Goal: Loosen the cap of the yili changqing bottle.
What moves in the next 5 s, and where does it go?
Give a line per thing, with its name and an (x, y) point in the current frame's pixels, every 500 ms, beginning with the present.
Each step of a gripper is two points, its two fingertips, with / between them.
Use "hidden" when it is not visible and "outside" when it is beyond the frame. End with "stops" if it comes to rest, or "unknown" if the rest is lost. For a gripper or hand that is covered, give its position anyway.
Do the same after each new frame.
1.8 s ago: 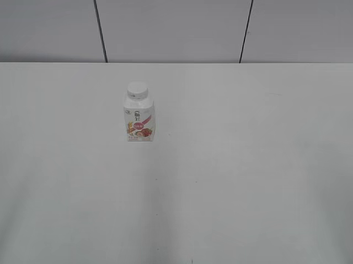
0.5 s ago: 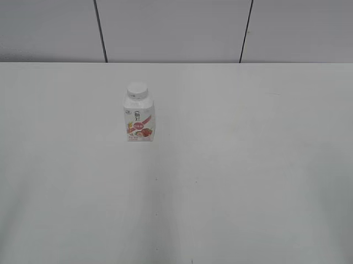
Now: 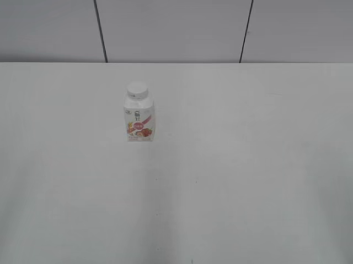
white yogurt bottle with strawberry label: (139, 116) (139, 116) (139, 116) (139, 116) (139, 116) (139, 116) (139, 116) (139, 116) (139, 118) (141, 121) (147, 126)
white bottle cap: (137, 90) (137, 90) (137, 90) (137, 90) (137, 90) (137, 90) (137, 90) (137, 91) (137, 92) (139, 95) (146, 99)
robot's left gripper: outside outside outside outside/(11, 73) (67, 78)/(81, 89) (110, 96)/(117, 117) (142, 101)/(147, 121) (144, 107)/(146, 122) (144, 108)/(146, 123) (147, 112)/(147, 127) (153, 116)/(154, 131)
robot's right gripper: outside outside outside outside outside outside outside outside outside outside (330, 69)/(352, 67)

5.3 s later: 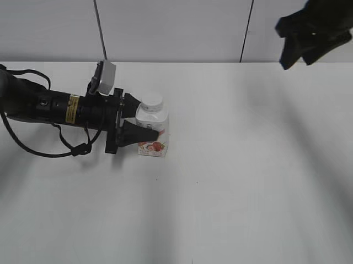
white yogurt bottle with strawberry label: (153, 129) (157, 133) (160, 136) (164, 139) stops
white bottle cap: (152, 102) (156, 105) (160, 108) (165, 112) stops
robot's left gripper: (159, 120)/(159, 135) (169, 125)/(168, 141) (171, 128)/(169, 145) (171, 129)/(169, 145) stops
robot's right gripper: (281, 67)/(301, 62) (187, 89)/(202, 80) (169, 103)/(176, 89) (162, 118)/(169, 105) (157, 116)/(165, 103) (157, 116)/(164, 104) (155, 120)/(165, 102) (159, 118)/(169, 99) (159, 120)/(168, 102) (161, 119)/(167, 106) (169, 122)/(160, 106)

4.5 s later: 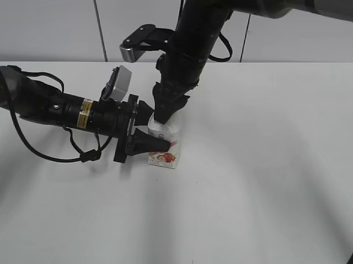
robot's right gripper: (161, 119)/(167, 106) (169, 122)/(160, 106) (167, 122)/(158, 106) (162, 112)/(157, 88) (156, 102)/(183, 94) (151, 111)/(177, 102) (152, 119)/(178, 109) (157, 118)/(173, 110) (166, 123)/(165, 107) (167, 124)/(163, 108) (166, 121)/(161, 97)

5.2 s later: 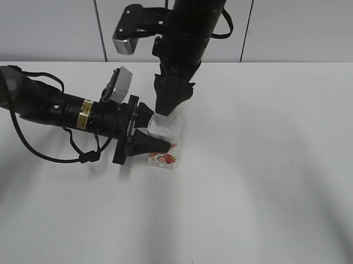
white yogurt bottle with strawberry label: (165, 140) (165, 140) (164, 141) (164, 141) (164, 141) (164, 141) (164, 141) (164, 141) (165, 124) (165, 118) (165, 118)
white bottle cap: (166, 113) (166, 114) (166, 114) (166, 114) (165, 113) (167, 109) (177, 87) (187, 66) (224, 58) (269, 83) (258, 125)
robot's left gripper: (172, 132)/(170, 147) (171, 133)/(170, 148) (171, 133)/(169, 148) (171, 133)/(169, 148) (171, 133)/(169, 148) (171, 134)/(169, 149) (171, 134)/(169, 149) (171, 134)/(169, 149) (171, 115)/(173, 129) (171, 111)/(173, 124) (171, 111)/(173, 124)
robot's right gripper: (162, 111)/(165, 88) (152, 101)/(180, 94) (151, 113)/(179, 106) (153, 120)/(179, 113) (156, 120)/(174, 113) (167, 123)/(163, 107) (167, 115)/(162, 99) (183, 73)/(191, 57) (220, 57)/(238, 52) (260, 89)/(278, 86) (249, 132)/(266, 131)

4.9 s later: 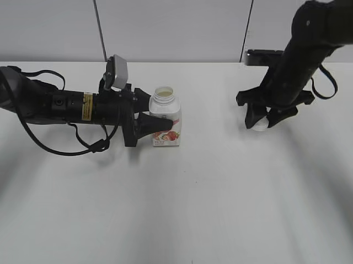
white yogurt bottle with strawberry label: (165, 118) (165, 123) (165, 128) (165, 131) stops
white bottle cap: (259, 123) (257, 132) (255, 141) stops
robot's left gripper: (171, 111)/(173, 124) (171, 112)/(173, 125) (171, 121)/(171, 136) (165, 117)/(165, 138) (128, 122)/(126, 142) (66, 69)/(80, 84) outside/(6, 61) outside/(2, 85) outside outside outside
robot's right gripper: (249, 126)/(266, 125) (249, 139)/(266, 138) (245, 140)/(266, 138) (244, 141)/(265, 139) (243, 132)/(265, 131) (241, 116)/(263, 114) (248, 92)/(270, 88) (258, 80)/(281, 75) (286, 79)/(310, 75) (301, 52)/(327, 48) (341, 62)/outside

